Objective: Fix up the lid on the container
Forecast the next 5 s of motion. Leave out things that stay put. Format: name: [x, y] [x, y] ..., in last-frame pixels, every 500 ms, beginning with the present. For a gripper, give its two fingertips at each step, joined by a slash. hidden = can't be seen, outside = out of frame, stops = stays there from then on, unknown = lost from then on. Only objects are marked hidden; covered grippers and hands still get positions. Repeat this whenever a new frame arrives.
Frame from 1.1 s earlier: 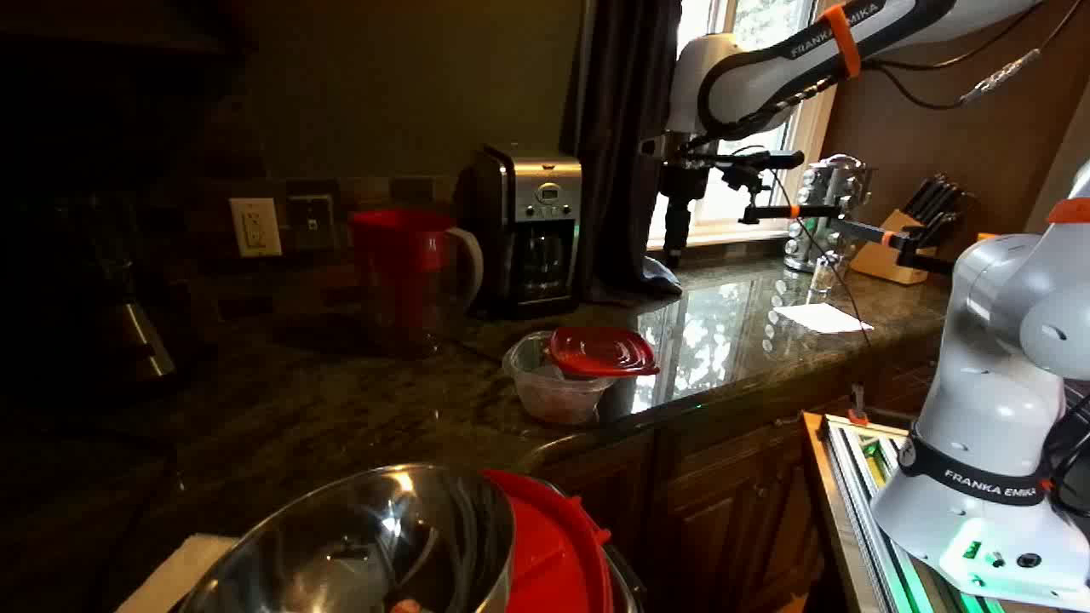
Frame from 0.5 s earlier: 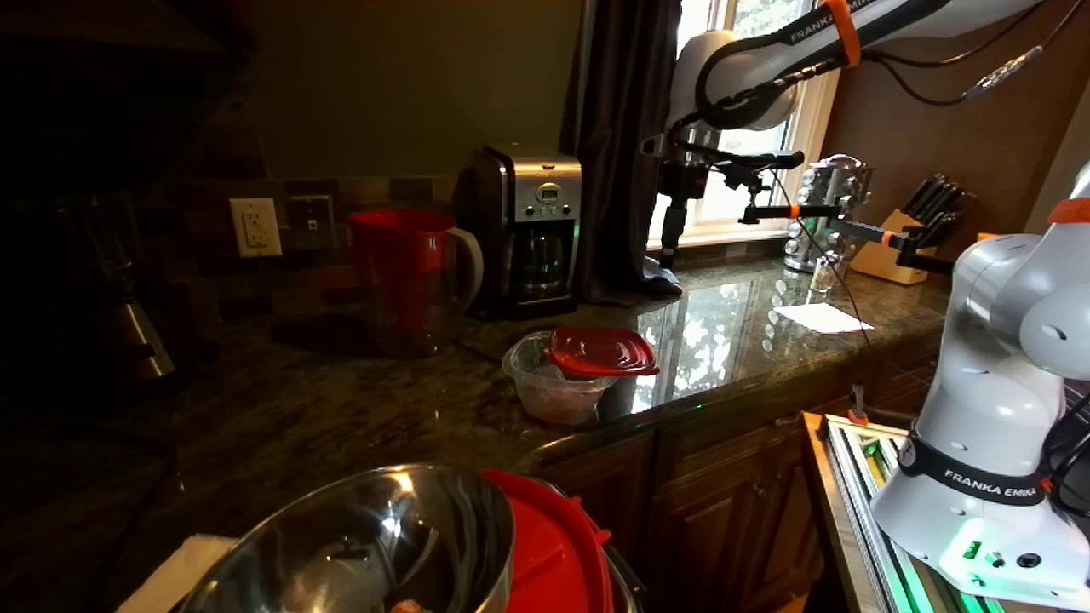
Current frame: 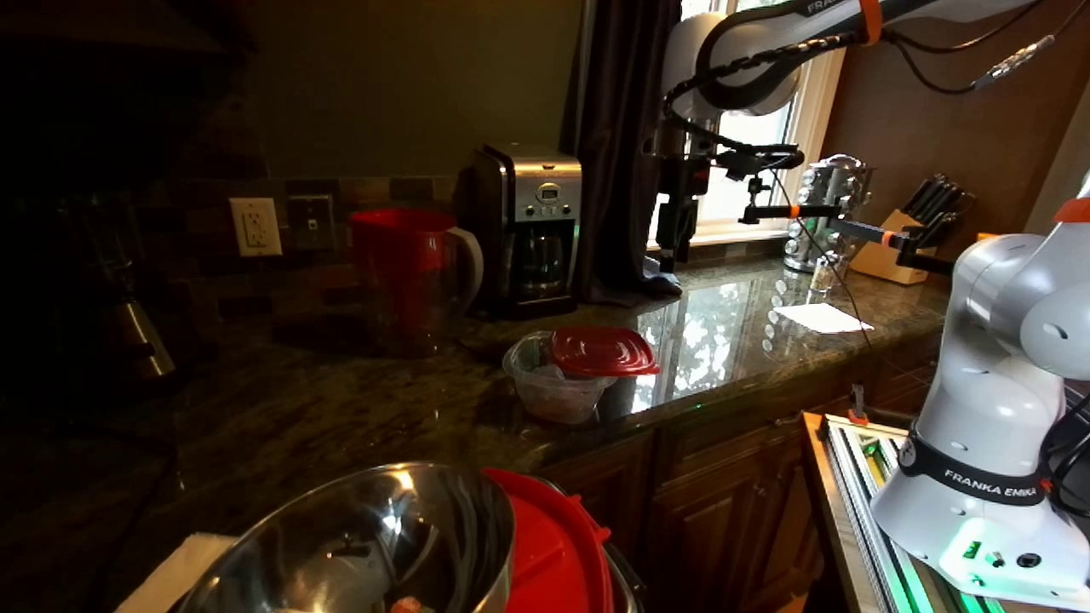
red container lid: [601, 352] [601, 352] [601, 352] [601, 352] [601, 352] [601, 352] [600, 352] [598, 352] [584, 352] [568, 351] [560, 351]
gripper: [681, 263]/[668, 273] [682, 269]/[662, 275] [673, 293]/[632, 294] [674, 307]/[623, 310] [674, 314]/[624, 319] [667, 335]/[636, 340] [653, 344]/[635, 346] [650, 346]/[636, 348] [631, 342]/[627, 342] [618, 343]/[613, 343] [608, 350]/[604, 349]

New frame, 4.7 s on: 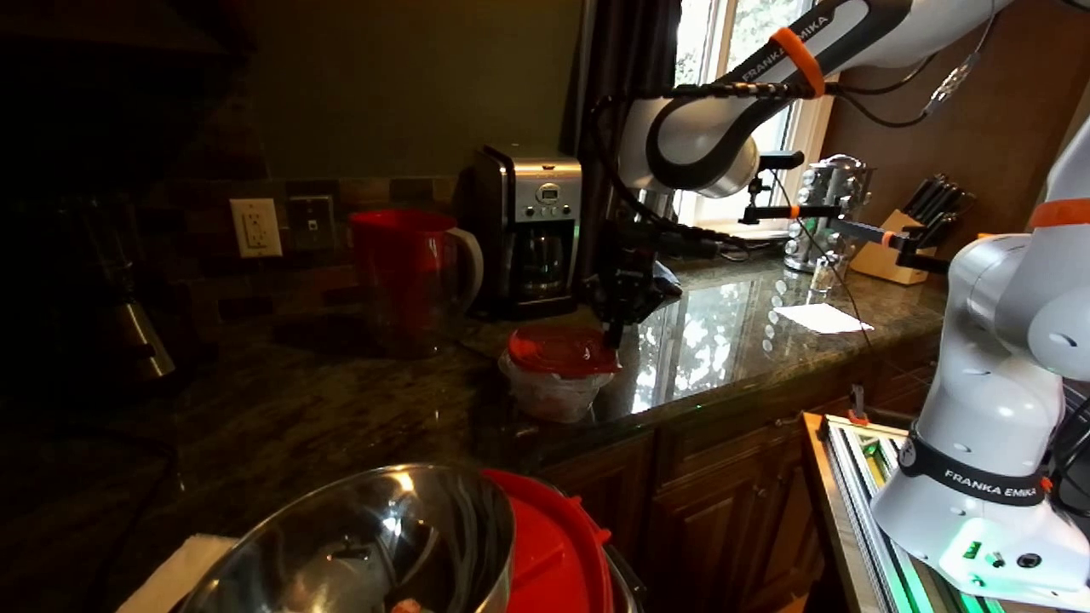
gripper: [614, 346]/[609, 346] [609, 351]/[604, 350] [612, 355]/[607, 354] [615, 356]/[610, 355] [617, 361]/[612, 360] [625, 361]/[605, 357] [634, 340]/[585, 329] [612, 317]/[558, 309] [591, 328]/[540, 329] [589, 348]/[540, 353] [570, 352]/[523, 356]

